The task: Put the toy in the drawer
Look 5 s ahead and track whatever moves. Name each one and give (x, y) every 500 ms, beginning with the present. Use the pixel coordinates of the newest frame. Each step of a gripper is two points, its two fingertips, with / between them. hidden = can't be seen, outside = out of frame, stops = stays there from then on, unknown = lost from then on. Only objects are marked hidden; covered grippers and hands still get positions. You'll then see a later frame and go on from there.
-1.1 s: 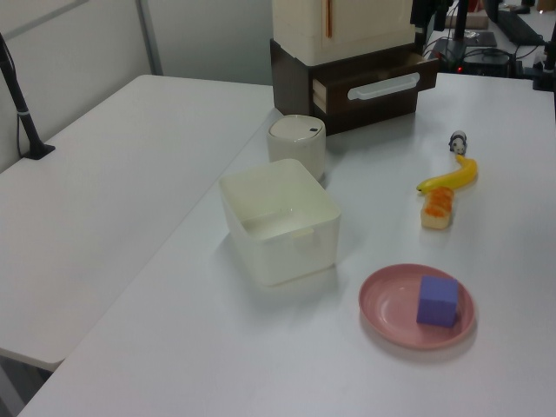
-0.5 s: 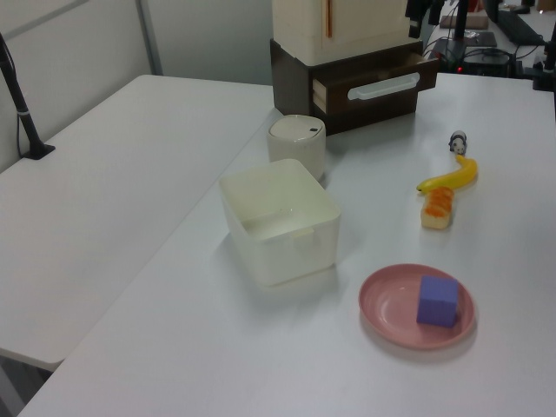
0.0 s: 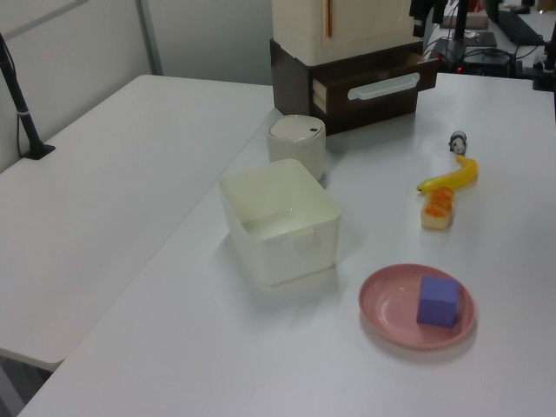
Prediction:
small black and white panda toy: (458, 142) (458, 142) (458, 142) (458, 142) (458, 142) (458, 142) (458, 142) (458, 142) (456, 144) (449, 137) (431, 104)
gripper: (436, 23)/(418, 35) (436, 23)/(419, 35) (445, 20)/(432, 33) (470, 15)/(473, 32) (454, 53)/(462, 69) (454, 92)/(466, 110) (460, 118)/(473, 137) (458, 129)/(473, 148) (465, 138)/(472, 147) (463, 135)/(469, 144) (444, 107)/(447, 116)

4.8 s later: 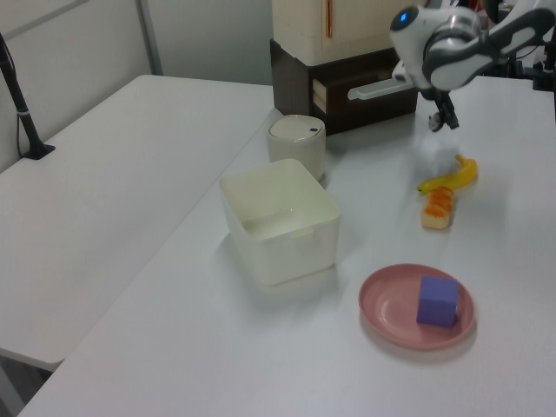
small black and white panda toy: (439, 120) (418, 79) (408, 50) (398, 34) (389, 41) (407, 54) (417, 60) stops
gripper: (452, 118)/(456, 127) (431, 83)/(432, 92) (423, 55)/(420, 62) (411, 46)/(403, 53) (401, 55)/(393, 62) (409, 49)/(392, 63) (415, 27)/(394, 42) (435, 23)/(414, 34) (424, 30)/(403, 40) (426, 32)/(404, 43) (432, 28)/(411, 39)

